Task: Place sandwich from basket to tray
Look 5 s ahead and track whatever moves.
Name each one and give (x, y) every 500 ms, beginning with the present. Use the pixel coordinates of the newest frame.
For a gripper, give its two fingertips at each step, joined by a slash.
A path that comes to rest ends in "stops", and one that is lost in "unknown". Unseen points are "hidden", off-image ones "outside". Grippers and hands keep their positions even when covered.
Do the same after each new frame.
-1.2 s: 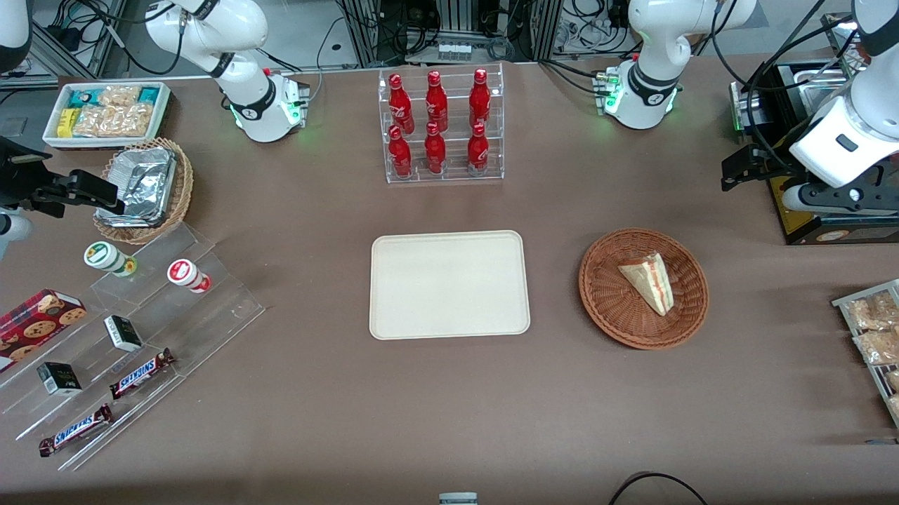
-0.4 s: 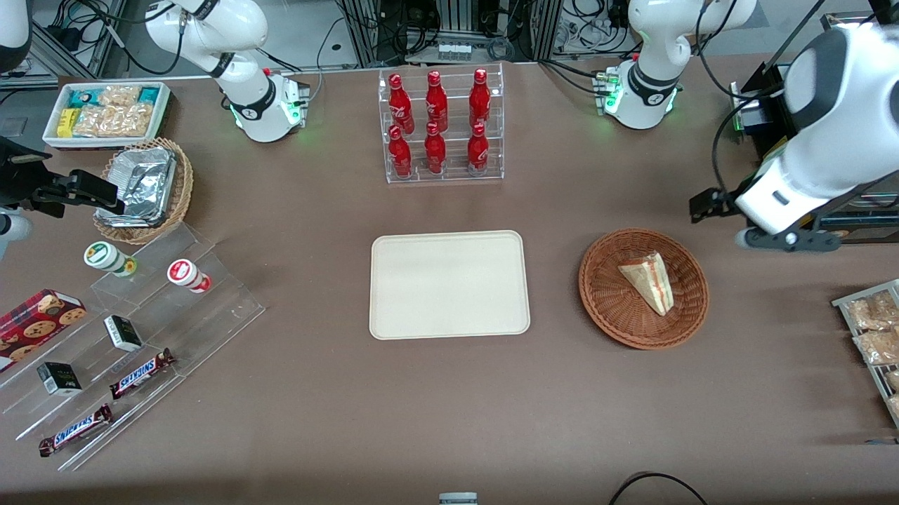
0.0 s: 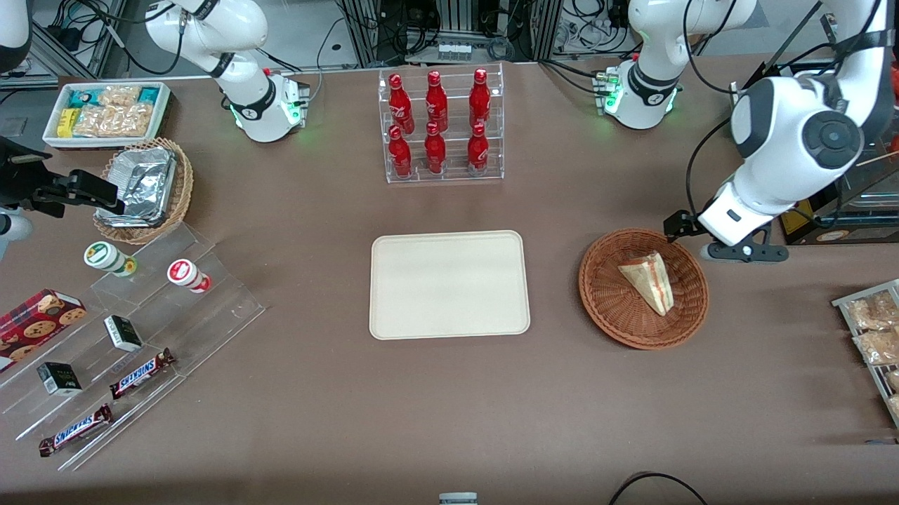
wrapped triangular sandwich: (649, 282) (649, 282) (649, 282) (649, 282) (649, 282) (651, 282) (653, 281) (621, 280) (564, 281) (502, 284) (459, 281)
gripper: (671, 239)/(716, 241) (664, 253)/(704, 244) (649, 270)/(674, 245) (638, 273)/(663, 248) (636, 277)/(659, 255) (643, 272)/(651, 264) (652, 266)/(656, 261) (626, 261)/(632, 258) (560, 263)/(566, 260) (494, 268)/(500, 267) (451, 262)/(458, 261)

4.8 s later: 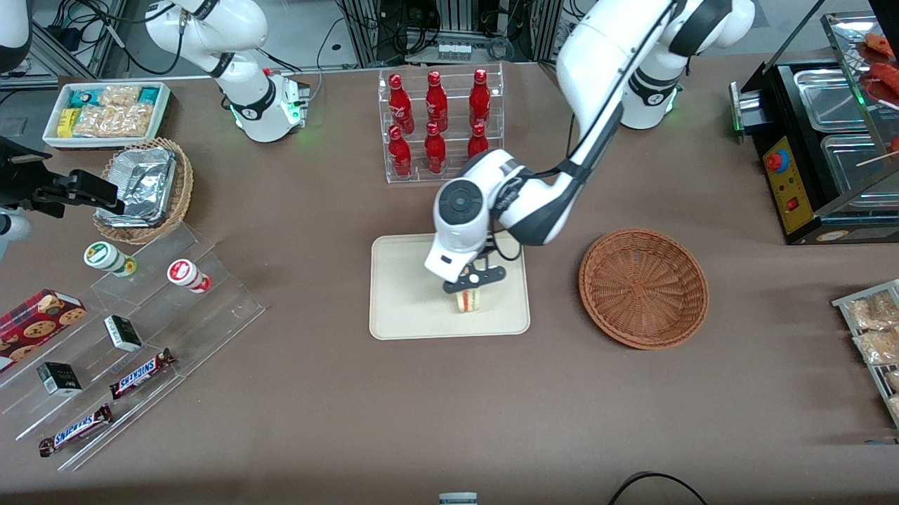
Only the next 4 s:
gripper: (463, 264)/(469, 262) (444, 265)/(450, 264) (444, 269)/(452, 267) (424, 270)/(460, 259) (434, 263)/(473, 250) (484, 280)/(526, 265) (557, 271)/(603, 262) (642, 238)/(693, 240) (717, 200)/(772, 210)

